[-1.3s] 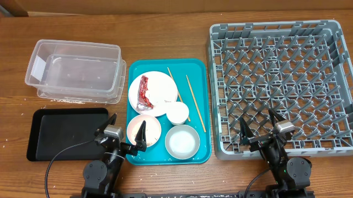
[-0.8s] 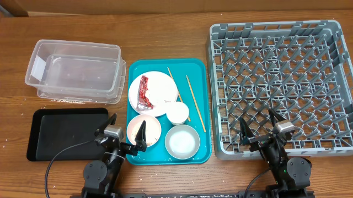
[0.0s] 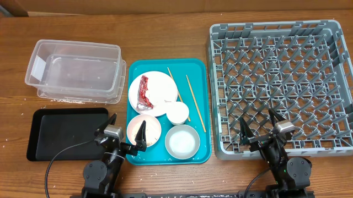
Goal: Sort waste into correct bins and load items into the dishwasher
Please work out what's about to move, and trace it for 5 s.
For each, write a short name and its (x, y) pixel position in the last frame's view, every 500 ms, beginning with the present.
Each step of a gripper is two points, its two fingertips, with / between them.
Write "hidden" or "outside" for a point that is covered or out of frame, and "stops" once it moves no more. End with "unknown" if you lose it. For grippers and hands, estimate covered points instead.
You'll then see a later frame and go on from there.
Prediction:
white cup: (178, 113) (178, 113) (178, 113) (178, 113) (178, 113) (178, 111) (178, 109) (179, 101) (184, 85) (192, 80) (226, 91)
robot's left gripper: (116, 115)/(143, 122) (116, 115)/(143, 122) (119, 111)/(147, 121) (119, 100)/(148, 104) (154, 104)/(178, 106) (154, 103)/(174, 106) (167, 108)/(172, 109) (163, 87)/(163, 87) (172, 81)/(172, 81) (172, 82)/(172, 81) (170, 85)/(174, 82)
robot's right gripper: (241, 118)/(269, 110) (241, 118)/(269, 110) (237, 121)/(263, 109) (247, 111)/(275, 103) (230, 104)/(252, 99) (224, 102)/(242, 103) (220, 110)/(237, 107) (222, 104)/(241, 99) (190, 101)/(198, 86) (187, 99)/(192, 90) (229, 98)/(240, 99)

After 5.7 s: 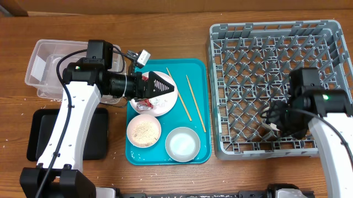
white cup: (271, 119) (263, 124) stops
pink bowl: (144, 131) (144, 131) (144, 131) (140, 130) (121, 124) (98, 116) (94, 111) (91, 109) (99, 109) (124, 123) (139, 135)
rice grains: (145, 133) (145, 133) (145, 133) (141, 133) (120, 135) (94, 137) (88, 136) (84, 135) stops
robot's left gripper: (161, 92)/(173, 89) (147, 115)/(166, 114) (149, 123)/(162, 122) (155, 129)/(155, 129) (125, 113)/(125, 113) (94, 108)/(94, 108) (88, 105)/(88, 105) (88, 103)/(88, 103) (98, 105)/(98, 105) (135, 118)/(135, 118) (142, 137)/(156, 137)
robot's right gripper: (265, 120)/(286, 129) (246, 84)/(270, 92) (229, 95)/(250, 96) stops

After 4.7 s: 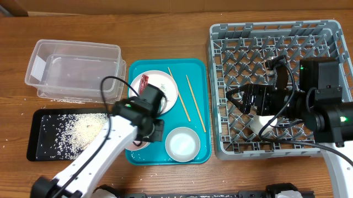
crumpled white napkin: (158, 98) (158, 98) (158, 98) (158, 98) hidden (100, 80) stops
red wrapper: (145, 92) (145, 92) (145, 92) (145, 91) (146, 91) (146, 91) (147, 97) (132, 92) (106, 79) hidden (94, 73)
robot's left gripper: (151, 135)/(151, 135) (137, 109)/(162, 108) (148, 89)/(167, 91) (159, 92)/(159, 92) (92, 68)/(108, 63) (131, 76)/(151, 75) (142, 97)/(148, 97) (125, 67)/(125, 66) (96, 74)/(114, 69) (93, 78)/(131, 76) (93, 53)/(133, 57)
robot's right gripper: (228, 97)/(248, 96) (227, 96)/(249, 95) (227, 95)/(249, 95) (227, 95)/(249, 95) (227, 96)/(248, 96) (227, 97)/(248, 96) (227, 97)/(248, 97) (227, 97)/(248, 97) (235, 92)/(261, 93) (235, 89)/(260, 91) (234, 89)/(260, 91)

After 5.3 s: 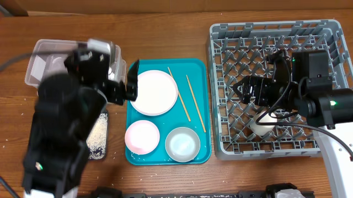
wooden chopstick: (196, 103) (196, 103) (196, 103) (196, 103) (196, 103) (196, 103) (196, 103) (196, 103) (207, 87) (217, 78) (221, 86)
robot's left gripper: (98, 50)/(138, 61) (105, 103)/(139, 112) (106, 113)/(136, 117) (107, 115)/(137, 119) stops
robot's right gripper: (234, 89)/(260, 91) (234, 89)/(260, 91) (234, 89)/(260, 91) (234, 89)/(260, 91) (226, 80)/(249, 81) (187, 109)/(199, 106) (191, 98)/(202, 95) (196, 104)/(197, 103) (195, 87)/(195, 87) (224, 72)/(225, 72) (193, 94)/(208, 88)

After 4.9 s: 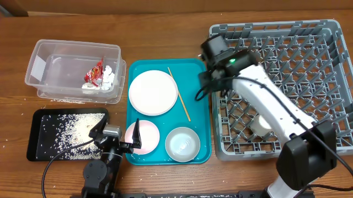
wooden chopstick: (179, 94) (179, 94) (182, 94) (198, 91) (213, 88) (223, 87) stops
grey bowl: (183, 144) (183, 144) (183, 144) (183, 144) (183, 144) (182, 144) (182, 145) (182, 145) (192, 112) (229, 94) (255, 87)
robot's right gripper: (204, 88)/(219, 83) (179, 110)/(192, 103) (189, 112)/(189, 112) (189, 84)/(189, 84) (222, 80)/(225, 80) (198, 100)/(211, 96) (190, 143)/(202, 134) (197, 138)/(198, 138) (205, 108)/(205, 108) (261, 88)/(262, 88) (264, 91)/(264, 91)

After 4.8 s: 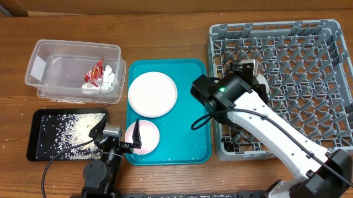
grey bowl: (254, 86) (255, 88) (253, 88) (246, 82) (250, 87) (251, 88) (258, 82) (254, 87) (282, 76) (299, 79) (315, 81)
robot's right gripper: (266, 92)/(266, 92) (278, 94)/(278, 94) (261, 93)/(261, 93) (260, 84)/(261, 84) (267, 92)/(267, 92) (265, 94)/(265, 94) (269, 90)/(269, 90) (261, 94)/(261, 94) (293, 85)/(294, 85) (311, 81)/(311, 81) (318, 72)/(318, 72)

